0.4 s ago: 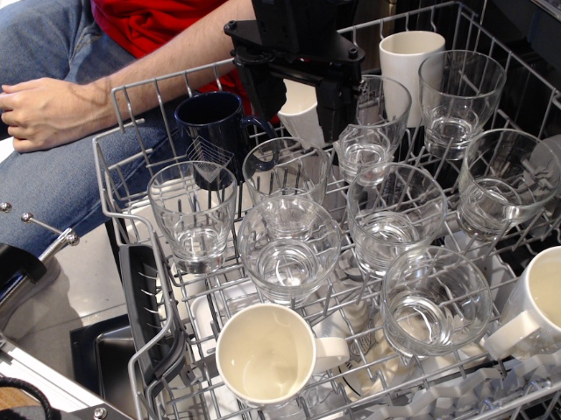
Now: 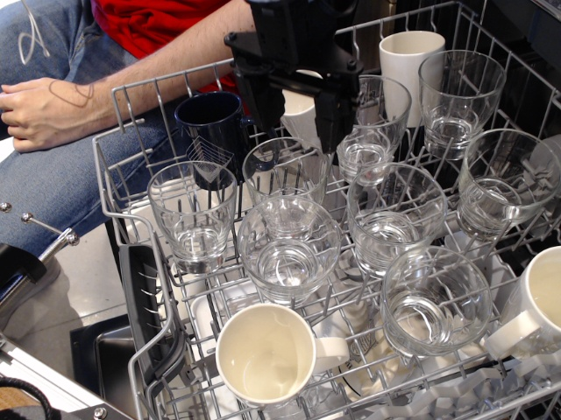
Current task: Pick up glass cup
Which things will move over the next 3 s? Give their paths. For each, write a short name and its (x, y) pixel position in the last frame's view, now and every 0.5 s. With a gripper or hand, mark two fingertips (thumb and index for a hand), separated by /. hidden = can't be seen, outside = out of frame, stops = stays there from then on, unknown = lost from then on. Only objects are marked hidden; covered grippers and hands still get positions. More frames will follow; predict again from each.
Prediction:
black robot gripper: (266, 131)/(329, 153) (275, 188)/(334, 212) (284, 244)/(338, 271) (289, 268)/(344, 296) (296, 281)/(346, 306) (307, 275)/(342, 293) (318, 270)/(337, 280)
human hand (with controller) on the left: outside outside (9, 0)/(0, 33) (8, 3)/(14, 43) (7, 4)/(20, 42) (8, 2)/(17, 23) (9, 0)/(13, 5)

